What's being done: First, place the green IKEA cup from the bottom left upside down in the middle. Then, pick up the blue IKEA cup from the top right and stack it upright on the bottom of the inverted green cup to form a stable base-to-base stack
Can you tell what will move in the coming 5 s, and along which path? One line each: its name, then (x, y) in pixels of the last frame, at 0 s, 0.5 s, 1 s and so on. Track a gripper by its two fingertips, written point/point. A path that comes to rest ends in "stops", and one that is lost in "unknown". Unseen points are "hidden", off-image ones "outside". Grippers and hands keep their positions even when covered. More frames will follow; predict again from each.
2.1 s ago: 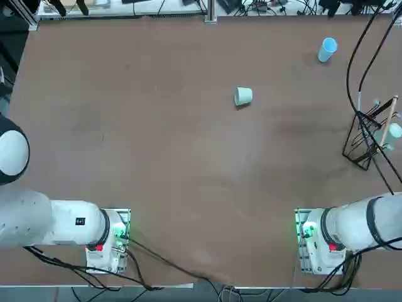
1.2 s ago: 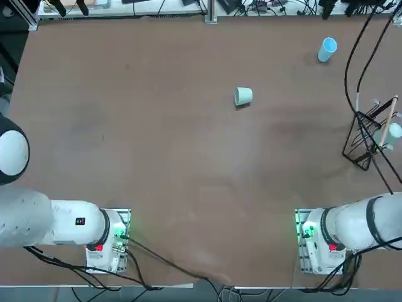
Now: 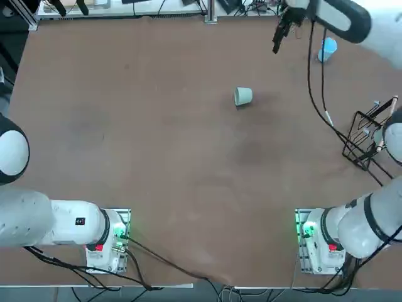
right gripper: (275, 53)/(285, 36) (268, 62)/(271, 42) (258, 70)/(258, 51) (253, 82)/(251, 64) (252, 86)/(249, 68) (251, 89)/(247, 72) (249, 93)/(244, 76) (249, 97)/(244, 80) (249, 100)/(244, 83) (249, 102)/(244, 85) (249, 104)/(245, 87)

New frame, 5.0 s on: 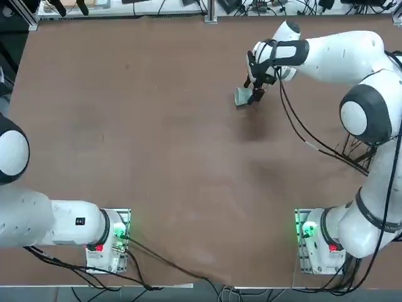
green cup: (243, 96) (243, 96) (243, 96) (243, 95) (242, 92) (245, 88) (259, 76) (274, 65) (286, 63) (298, 62) hidden
right gripper: (249, 104)/(245, 87) (249, 105)/(245, 87) (248, 106)/(245, 89) (247, 104)/(244, 88) (246, 101)/(243, 85) (249, 97)/(246, 81) (265, 85)/(261, 69) (280, 74)/(275, 57) (289, 71)/(288, 56) (298, 68)/(300, 54) (294, 69)/(302, 57)

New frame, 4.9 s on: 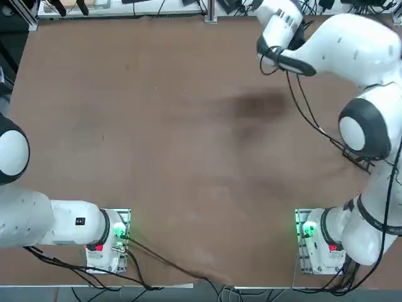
green cup: hidden hidden (300, 84) (302, 93) (301, 97) (299, 99) (299, 101) (297, 100) (296, 98) stops
right gripper: (297, 67)/(304, 53) (293, 79)/(302, 66) (298, 95)/(307, 80) (299, 103)/(309, 87) (299, 105)/(309, 90) (297, 107)/(308, 92) (297, 107)/(308, 93) (296, 106)/(307, 92) (293, 99)/(304, 85) (289, 81)/(300, 66) (296, 65)/(307, 51)

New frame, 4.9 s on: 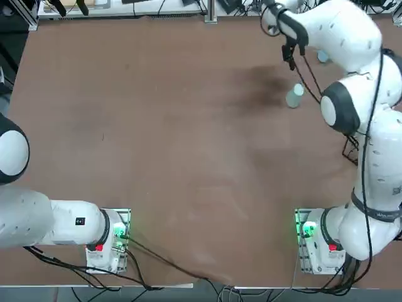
blue cup: (327, 50) (327, 50) (327, 50) (327, 50) (327, 50) (327, 50) (327, 48) (327, 47) (329, 36) (328, 24) (323, 25)
right gripper: (292, 70)/(303, 55) (308, 52)/(319, 38) (319, 42)/(329, 29) (323, 41)/(332, 29) (325, 50)/(332, 39) (322, 54)/(329, 44) (322, 52)/(328, 44) (323, 51)/(327, 45) (326, 40)/(330, 34) (326, 28)/(329, 22) (321, 27)/(325, 22)

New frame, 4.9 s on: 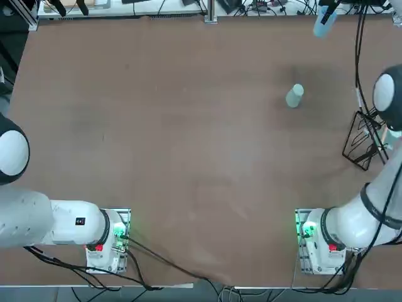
blue cup: (325, 21) (319, 35) (315, 49) (310, 62) (308, 70) (307, 74) (305, 76) (305, 78) stops
right gripper: (323, 24)/(327, 18) (317, 38)/(320, 32) (311, 53)/(315, 47) (306, 67)/(310, 61) (303, 75)/(307, 69) (302, 79)/(306, 73) (300, 81)/(304, 76) (300, 83)/(304, 77) stops

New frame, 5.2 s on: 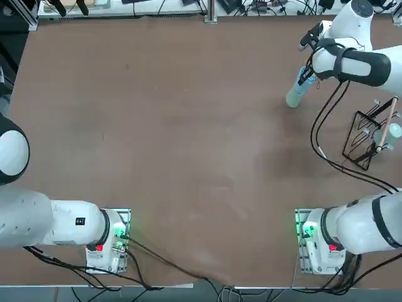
right gripper: (299, 85)/(303, 79) (299, 85)/(303, 79) (298, 86)/(303, 79) (297, 88)/(303, 79) (296, 89)/(303, 79) (297, 87)/(304, 77) (298, 84)/(305, 74) (305, 64)/(316, 53) (313, 38)/(330, 26) (322, 22)/(340, 13) (328, 9)/(348, 3)

